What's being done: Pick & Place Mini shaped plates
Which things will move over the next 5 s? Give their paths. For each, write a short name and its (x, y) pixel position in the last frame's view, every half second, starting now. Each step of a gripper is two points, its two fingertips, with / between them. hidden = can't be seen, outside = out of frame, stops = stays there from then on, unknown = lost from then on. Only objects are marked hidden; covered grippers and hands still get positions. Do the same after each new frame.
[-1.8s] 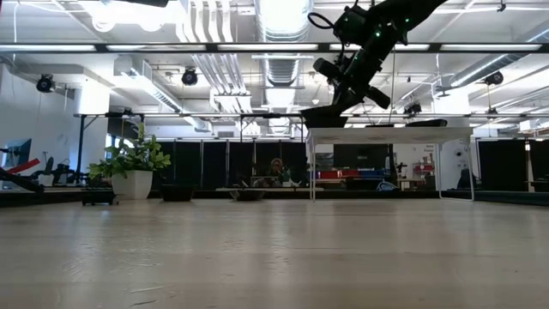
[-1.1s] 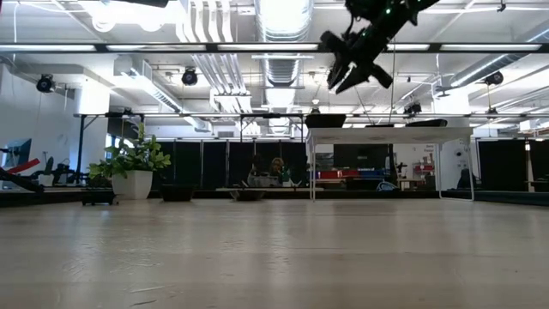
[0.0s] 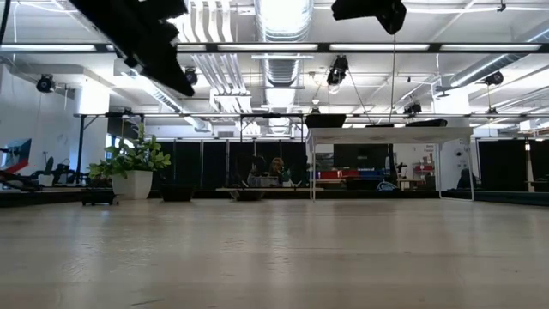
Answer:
robot's left gripper: (191, 92)/(193, 93) (189, 128)/(191, 128) (183, 135)/(186, 135) (182, 136)/(185, 136) (182, 136)/(185, 137) (179, 136)/(182, 137) (182, 153)/(185, 153) (191, 173)/(193, 173) (185, 176)/(187, 177) (172, 183)/(174, 185) (177, 183)/(178, 185)
robot's right gripper: (334, 12)/(335, 17) (345, 3)/(344, 9) (349, 3)/(348, 9) outside stops

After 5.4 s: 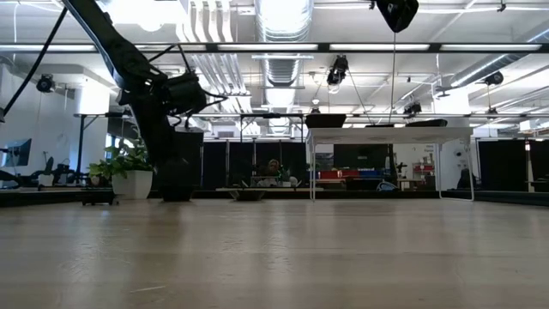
black square bowl: (177, 193) (177, 193) (177, 193) (177, 193) (177, 193) (177, 193) (177, 193) (179, 188) (194, 163) (241, 94) (274, 71)
robot's left gripper: (175, 187)/(176, 189) (176, 188)/(176, 188) (185, 177)/(185, 177) (189, 171)/(190, 173) (180, 176)/(184, 178) (177, 178)/(181, 180) (175, 185)/(178, 188) (178, 190)/(179, 190) (193, 169)/(193, 169) (246, 90)/(246, 90) (277, 70)/(277, 70)

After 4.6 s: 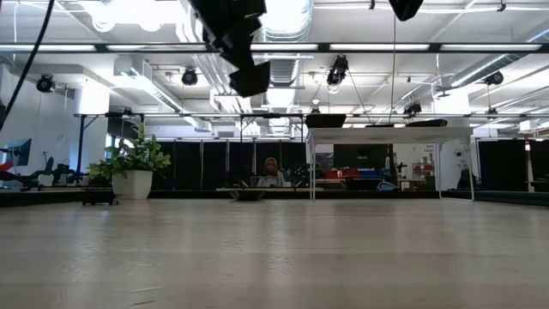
black square bowl: (250, 80) (280, 69) (305, 65) (313, 87) (317, 101) (321, 111) (324, 119) stops
robot's left gripper: (254, 79)/(254, 79) (280, 76)/(280, 76) (306, 64)/(306, 64) (321, 85)/(321, 85) (319, 101)/(319, 101) (319, 99)/(321, 100) (303, 66)/(305, 67) (257, 23)/(257, 23) (191, 34)/(191, 34) (129, 90)/(129, 90) (103, 129)/(103, 129)
robot's right gripper: outside outside outside outside outside outside outside outside outside (343, 9)/(344, 14) (342, 6)/(342, 11)

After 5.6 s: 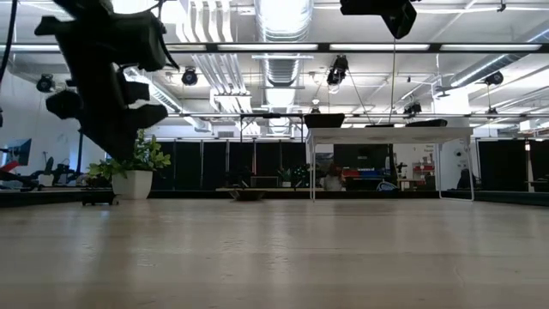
small black footed plate: (99, 197) (99, 197) (99, 197) (98, 197) (97, 197) (102, 198) (123, 192) (158, 178) (226, 183) (256, 199) (259, 200)
robot's left gripper: (122, 157)/(130, 158) (117, 182)/(125, 183) (114, 188)/(123, 189) (113, 192)/(122, 192) (113, 192)/(122, 192) (110, 197)/(116, 197) (130, 188)/(130, 188) (162, 166)/(162, 166) (223, 172)/(223, 172) (250, 192)/(250, 192) (251, 196)/(251, 196)

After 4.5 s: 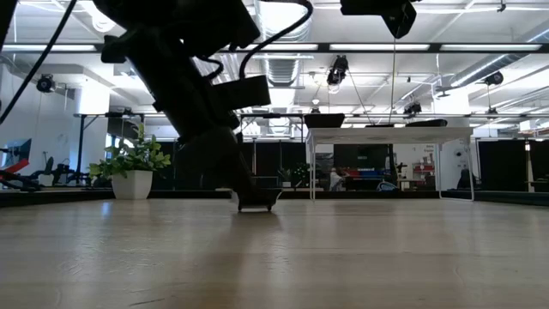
robot's left gripper: (250, 192)/(250, 192) (251, 196)/(251, 196) (251, 197)/(251, 197) (249, 192)/(249, 197) (273, 120)/(274, 121) (287, 4)/(290, 3) outside outside outside stops
robot's right gripper: (342, 6)/(343, 11) (343, 7)/(343, 13) (342, 7)/(343, 12) (342, 5)/(342, 10) (343, 8)/(344, 13) (361, 50)/(360, 54) (366, 99)/(364, 102) (313, 130)/(312, 132) (275, 163)/(278, 164) (255, 199)/(258, 198) (261, 186)/(262, 186)

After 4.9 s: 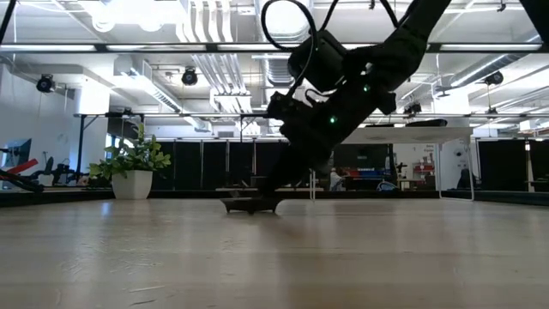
small black footed plate: (251, 204) (251, 204) (257, 200) (253, 203) (251, 204) (251, 204) (252, 205) (258, 199) (284, 113) (325, 55) (369, 70)
robot's right gripper: (261, 191)/(263, 191) (262, 190)/(266, 192) (263, 202)/(266, 203) (261, 198)/(265, 200) (261, 197)/(265, 199) (262, 199)/(267, 202) (264, 208)/(267, 210) (266, 201)/(266, 201) (294, 118)/(294, 118) (337, 58)/(337, 58) (377, 67)/(377, 67)

